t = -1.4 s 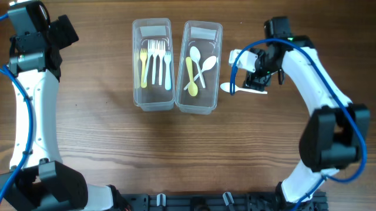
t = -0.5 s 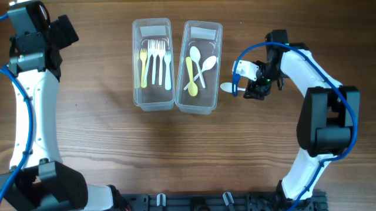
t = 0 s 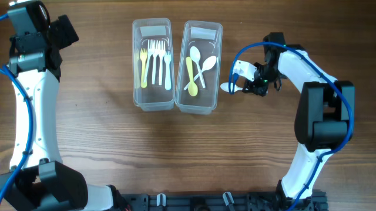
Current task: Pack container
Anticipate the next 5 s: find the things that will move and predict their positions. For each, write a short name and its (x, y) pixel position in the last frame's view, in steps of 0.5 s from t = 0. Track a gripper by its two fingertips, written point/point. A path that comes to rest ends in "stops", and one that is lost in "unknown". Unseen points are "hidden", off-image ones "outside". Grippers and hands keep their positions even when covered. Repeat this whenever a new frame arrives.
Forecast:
white plastic spoon with thin handle: (243, 89) (228, 65) (214, 40) (206, 32) (207, 49) (207, 59) stops
white plastic spoon with wide handle: hidden hidden hidden (273, 72) (273, 72) (273, 72) (273, 72) (273, 72) (276, 76) (257, 43) (207, 40)
right gripper: (248, 92)/(249, 87) (232, 72)/(235, 68) (216, 52)/(220, 50) (220, 42)/(220, 38) (254, 46)/(243, 35) (278, 62)/(262, 38) (279, 84)/(267, 51) (275, 89)/(264, 61) (275, 83)/(270, 71) (257, 47)/(253, 41) (209, 47)/(203, 45)

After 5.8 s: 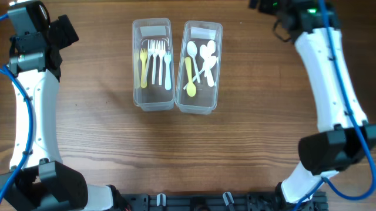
left gripper: (31, 18)/(65, 16) (31, 18)/(65, 16) (31, 18)/(65, 16) (31, 18)/(65, 16) (31, 18)/(65, 16) (31, 18)/(65, 16) (32, 17)/(67, 15) (36, 16)/(74, 15) (50, 46)/(90, 44) (74, 98)/(112, 94) (86, 109)/(118, 103)
right gripper: (262, 12)/(250, 6) (270, 9)/(257, 4) outside (311, 76)/(358, 83) (294, 88)/(336, 91) (277, 100)/(314, 100) (266, 107)/(301, 105) stops

